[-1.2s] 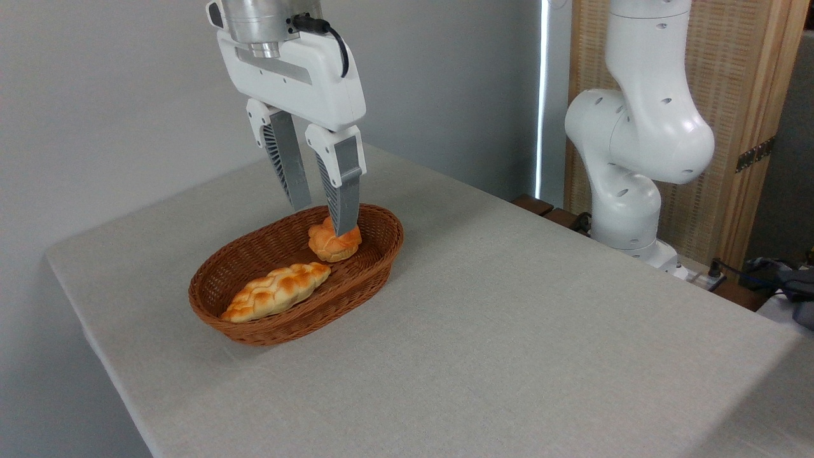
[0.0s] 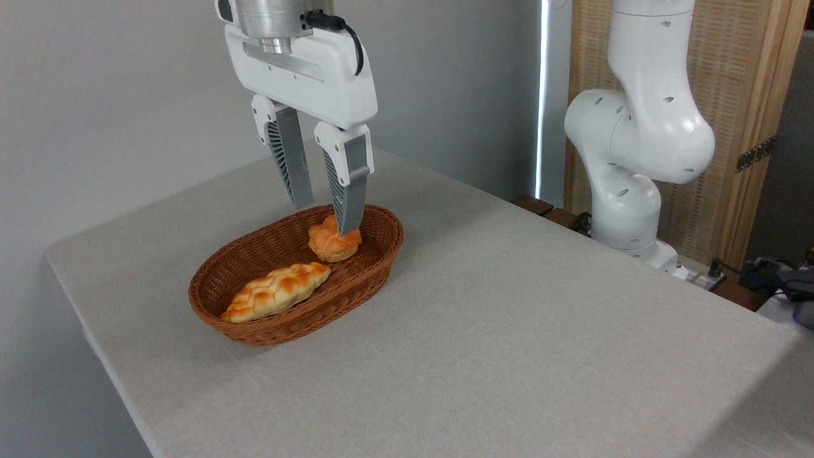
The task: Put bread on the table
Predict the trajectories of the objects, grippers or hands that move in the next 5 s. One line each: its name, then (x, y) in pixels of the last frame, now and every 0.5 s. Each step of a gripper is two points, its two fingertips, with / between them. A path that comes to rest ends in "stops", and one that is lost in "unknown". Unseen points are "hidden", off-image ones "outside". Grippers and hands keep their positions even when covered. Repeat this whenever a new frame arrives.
long braided bread: (276, 291) (276, 291) (276, 291) (276, 291) (276, 291) (276, 291) (276, 291) (275, 293) (273, 293) (281, 284) (277, 271)
robot gripper: (303, 206)/(348, 232) (287, 217)/(330, 246) (271, 227)/(312, 260) (268, 240)/(307, 274) (271, 252)/(307, 285) (273, 262)/(305, 296) (273, 276)/(303, 307) (275, 282)/(295, 304) (275, 281)/(293, 302) (282, 271)/(300, 290) (281, 256)/(298, 274)

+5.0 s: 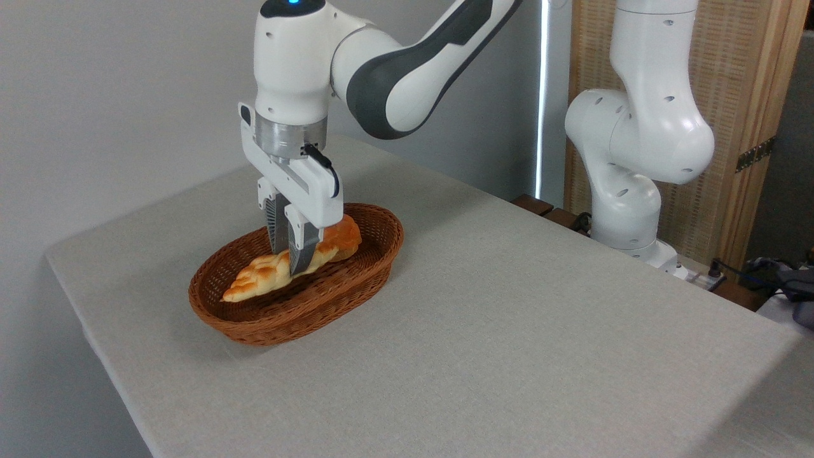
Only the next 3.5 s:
long braided bread: (277, 271) (279, 251) (315, 302) (340, 361) (365, 396) (374, 417) stops
robot gripper: (281, 256)/(298, 274) (280, 234)/(299, 252) (314, 281)/(336, 300) (336, 341)/(357, 359) (331, 343)/(364, 368) (326, 337)/(362, 363) (310, 233)/(360, 258) (301, 204)/(352, 230)

